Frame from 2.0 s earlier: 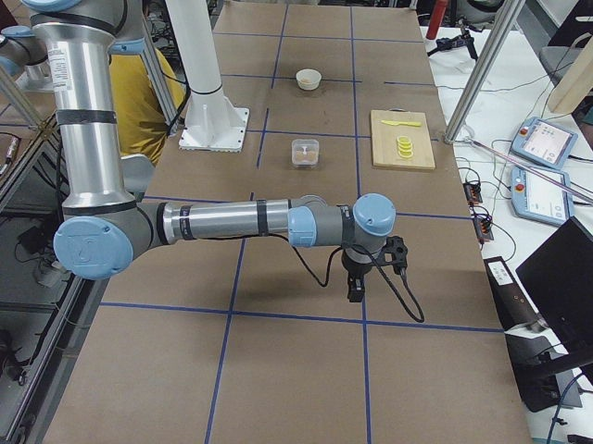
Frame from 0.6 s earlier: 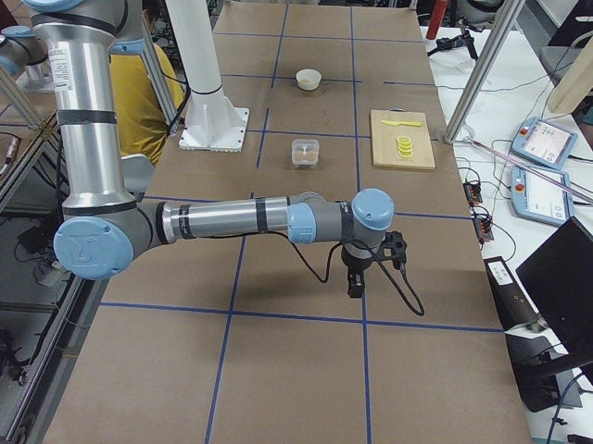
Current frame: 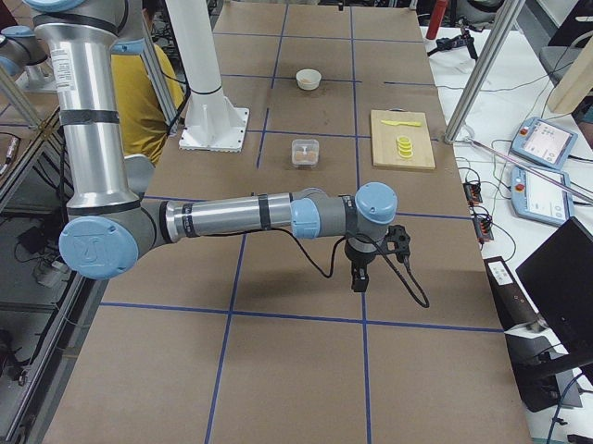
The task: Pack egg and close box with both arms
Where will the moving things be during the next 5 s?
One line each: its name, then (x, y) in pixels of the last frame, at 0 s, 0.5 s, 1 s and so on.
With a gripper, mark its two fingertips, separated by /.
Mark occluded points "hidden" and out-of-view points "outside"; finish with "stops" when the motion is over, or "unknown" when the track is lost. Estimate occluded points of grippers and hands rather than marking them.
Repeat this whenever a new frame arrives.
robot's left gripper: (345, 9)/(339, 14) (334, 40)/(327, 43) (324, 58)/(317, 59) (314, 68)/(309, 69) (307, 74)/(303, 75) (306, 77)/(303, 78) (307, 80)/(304, 81) (307, 81)/(304, 83) stops

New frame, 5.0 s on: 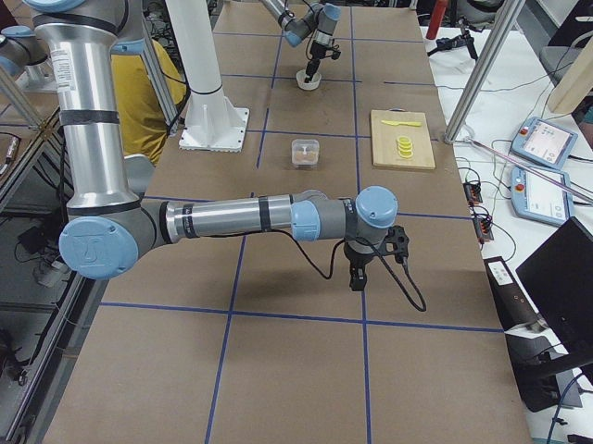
brown egg: (307, 80) (306, 80) (305, 80) (313, 75) (320, 78) (317, 103) (313, 127) (308, 136) (302, 140) stops
robot's left gripper: (307, 85)/(305, 86) (305, 86)/(303, 87) (305, 85)/(302, 87) (314, 77)/(311, 78) (322, 77)/(320, 78) (319, 109)/(317, 111) (315, 131)/(312, 133) (309, 139)/(306, 142) (304, 142)/(302, 145) stops

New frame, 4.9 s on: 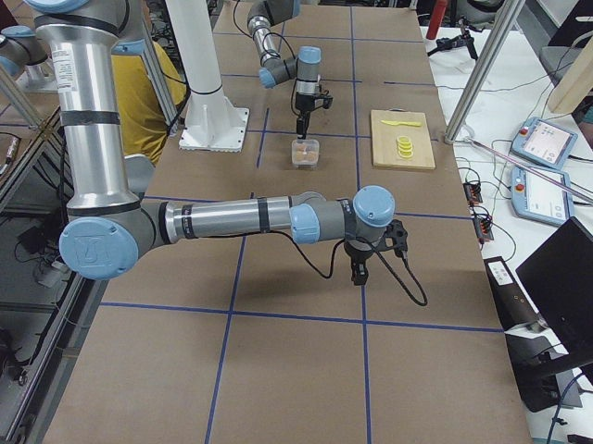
robot's left gripper: (302, 142)/(299, 145) (304, 136)/(299, 142) (318, 112)/(314, 117) (334, 85)/(329, 89) (340, 75)/(335, 80) (346, 69)/(341, 74) (348, 58)/(342, 63) (350, 34)/(344, 40) (359, 10)/(352, 19) outside outside
robot's right gripper: (351, 249)/(355, 279) (350, 247)/(355, 277) (348, 215)/(350, 242) (334, 181)/(332, 203) (319, 163)/(319, 168) (311, 130)/(311, 130) (326, 126)/(326, 126) (344, 162)/(344, 162) (354, 217)/(354, 232) (360, 259)/(367, 290) (358, 270)/(364, 302)

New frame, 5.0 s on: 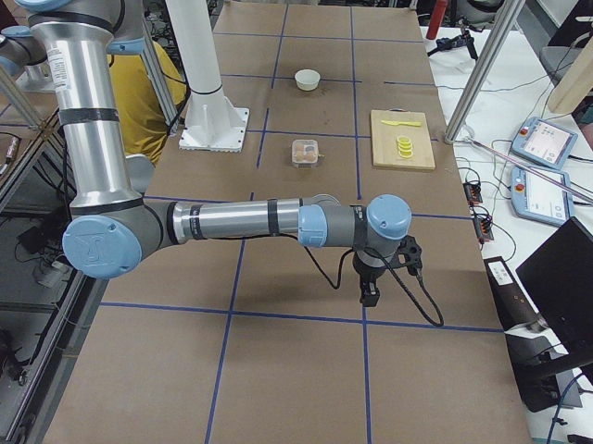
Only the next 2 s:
robot's left gripper: outside outside/(346, 1) outside/(347, 6) stops
robot's right gripper: (358, 269)/(364, 301) (362, 253)/(371, 283) (363, 245)/(372, 275) (368, 239)/(376, 268) (366, 243)/(373, 273)

